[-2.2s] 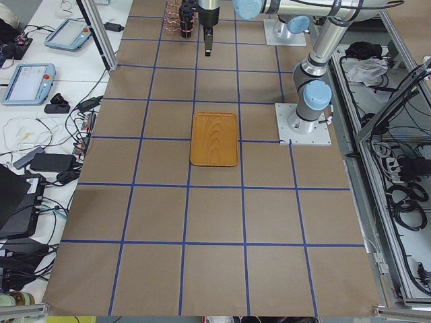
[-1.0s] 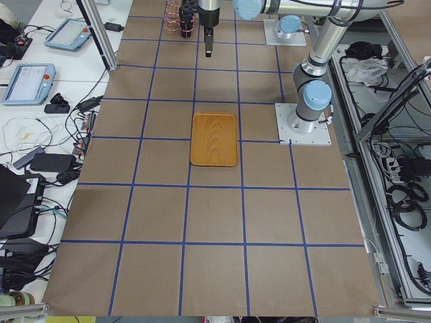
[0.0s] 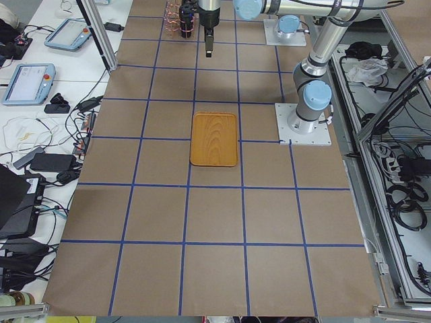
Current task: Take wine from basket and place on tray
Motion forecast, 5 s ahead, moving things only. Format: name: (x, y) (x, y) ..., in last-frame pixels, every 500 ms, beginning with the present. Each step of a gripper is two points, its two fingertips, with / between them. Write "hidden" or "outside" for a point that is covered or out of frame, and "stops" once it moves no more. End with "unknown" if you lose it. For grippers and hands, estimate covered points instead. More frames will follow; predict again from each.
dark wine bottle: hidden hidden hidden hidden hidden hidden hidden hidden (222, 52) (227, 60) (227, 61)
robot's left gripper: (209, 57)/(208, 44) (209, 57)/(208, 44) (209, 57)/(208, 44) (209, 57)/(208, 44) (209, 57)/(208, 44) (209, 57)/(208, 44) (209, 57)/(208, 44) (209, 58)/(208, 44) (208, 66)/(205, 52) (208, 68)/(204, 54) (211, 68)/(207, 54)
robot's right gripper: outside outside outside outside outside outside outside (215, 18)/(217, 14) (222, 36)/(224, 32) (226, 45)/(228, 41) (226, 46)/(229, 42)

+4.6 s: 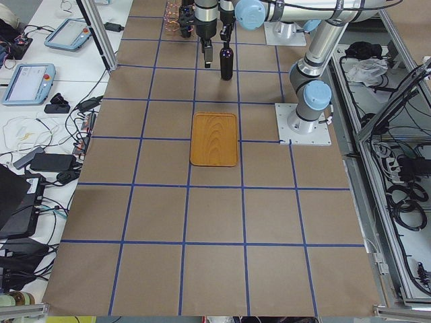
robot's left gripper: (208, 68)/(204, 54) (211, 68)/(208, 54) (212, 69)/(208, 55) (212, 66)/(209, 53) (215, 51)/(215, 38) (219, 42)/(221, 30) (222, 46)/(224, 34) (227, 49)/(229, 39) (228, 49)/(231, 41) (229, 48)/(231, 44) (228, 45)/(229, 41)
robot's right gripper: (226, 46)/(228, 42) (226, 46)/(229, 42) (216, 38)/(221, 29) outside outside outside outside outside outside stops

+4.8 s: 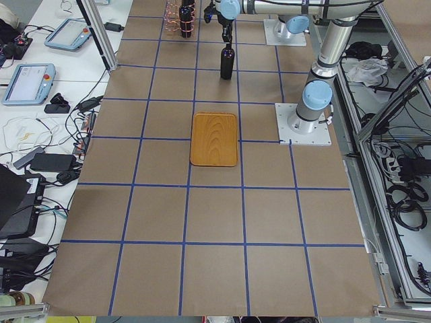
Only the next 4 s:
dark wine bottle: (228, 60) (213, 67) (204, 80) (206, 103) (207, 119) (209, 122) (210, 125) stops
robot's left gripper: (229, 47)/(230, 43) (219, 46)/(220, 42) (203, 64)/(204, 59) (205, 93)/(205, 87) (209, 106)/(209, 100) (210, 111)/(211, 105) (210, 115)/(210, 103) (205, 103)/(204, 87) (199, 74)/(199, 60)

